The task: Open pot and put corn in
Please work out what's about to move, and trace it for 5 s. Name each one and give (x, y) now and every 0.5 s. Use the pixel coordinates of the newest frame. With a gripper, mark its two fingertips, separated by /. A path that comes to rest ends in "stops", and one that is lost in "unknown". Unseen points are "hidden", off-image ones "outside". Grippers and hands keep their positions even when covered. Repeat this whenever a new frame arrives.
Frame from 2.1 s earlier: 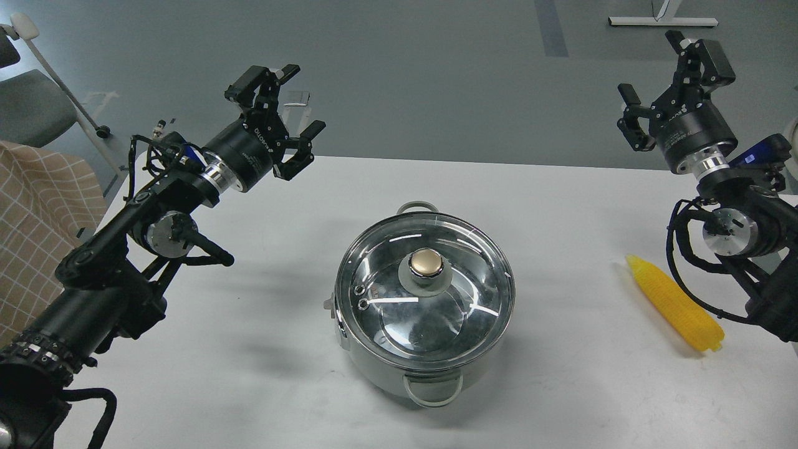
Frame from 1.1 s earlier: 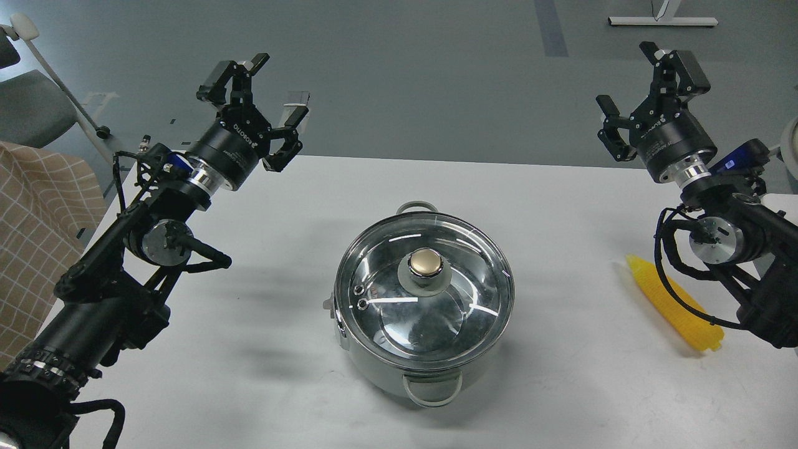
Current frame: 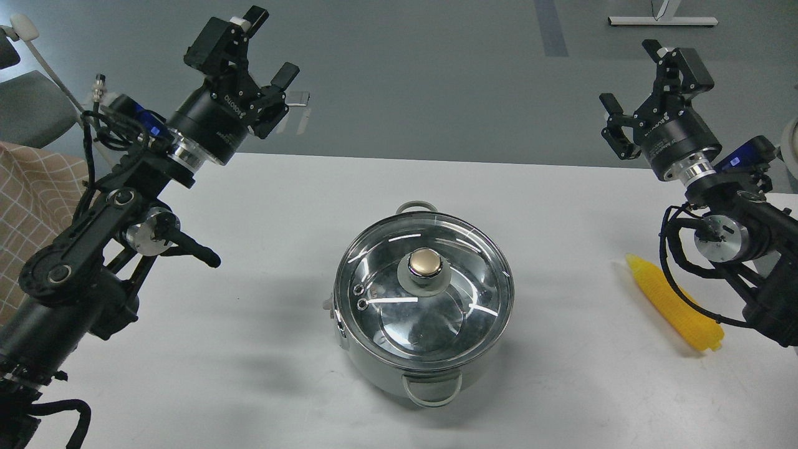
glass pot lid with gold knob: (425, 289) (425, 289) (425, 289) (425, 289) (425, 289) (425, 289) (425, 289) (425, 289) (427, 283) (419, 245) (287, 181)
robot's left gripper: (262, 6)/(293, 59) (412, 136)/(382, 98) (445, 256)/(421, 198) (448, 273)/(424, 222) (439, 277)/(414, 231) (456, 285)/(432, 239) (455, 280)/(431, 237) (452, 281)/(427, 240) (449, 268)/(440, 253) (454, 223)/(447, 211) (309, 155)/(301, 143)
robot's right gripper: (651, 43)/(608, 92) (669, 60)/(627, 108) (680, 63)/(636, 111) (681, 64)/(637, 112) (680, 65)/(636, 113) (681, 68)/(638, 116) (682, 70)/(638, 117) (683, 72)/(639, 119) stops

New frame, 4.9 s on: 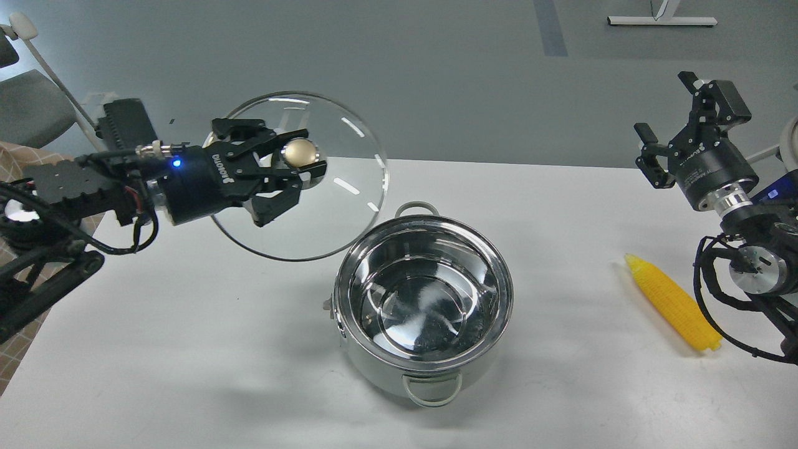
glass pot lid with gold knob: (297, 176) (207, 218) (188, 246) (190, 255) (191, 261) (193, 265) (179, 251) (181, 269) stops
robot's left gripper: (335, 157)/(327, 144) (221, 185)/(211, 179) (195, 210)/(184, 208) (193, 220)/(178, 220) (198, 228)/(175, 229) (202, 237)/(169, 239) (187, 221)/(148, 224) (187, 237)/(161, 238) (189, 241)/(170, 242) (197, 242)/(158, 243) (131, 79)/(104, 97)
robot's right gripper: (687, 75)/(642, 122) (685, 84)/(641, 130) (684, 90)/(640, 136) (683, 91)/(639, 136) (686, 91)/(642, 136) (688, 90)/(645, 135) (696, 87)/(652, 133) (695, 87)/(651, 133) (694, 90)/(650, 136) (692, 95)/(649, 140) (664, 106)/(655, 147)

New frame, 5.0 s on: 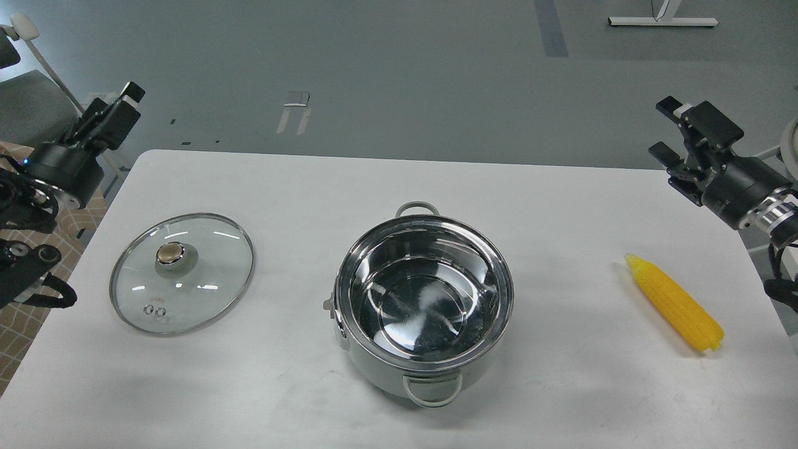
yellow corn cob: (676, 304) (676, 304) (673, 304) (671, 298) (677, 203) (594, 182) (481, 222) (430, 257) (431, 270) (430, 296) (430, 301)
robot's left gripper: (130, 76)/(104, 95) outside/(168, 45) outside/(176, 42) outside/(174, 49) outside/(175, 49) outside/(176, 49) outside/(183, 51) stops
robot's right gripper: (663, 107)/(655, 148) (672, 240)/(712, 229) (684, 290)/(725, 272) (653, 306)/(659, 303) (671, 217)/(672, 217) (566, 147)/(568, 145) (458, 231)/(460, 227) (424, 265)/(428, 257) (420, 284)/(430, 265) (418, 293)/(439, 254) (404, 200)/(435, 172)

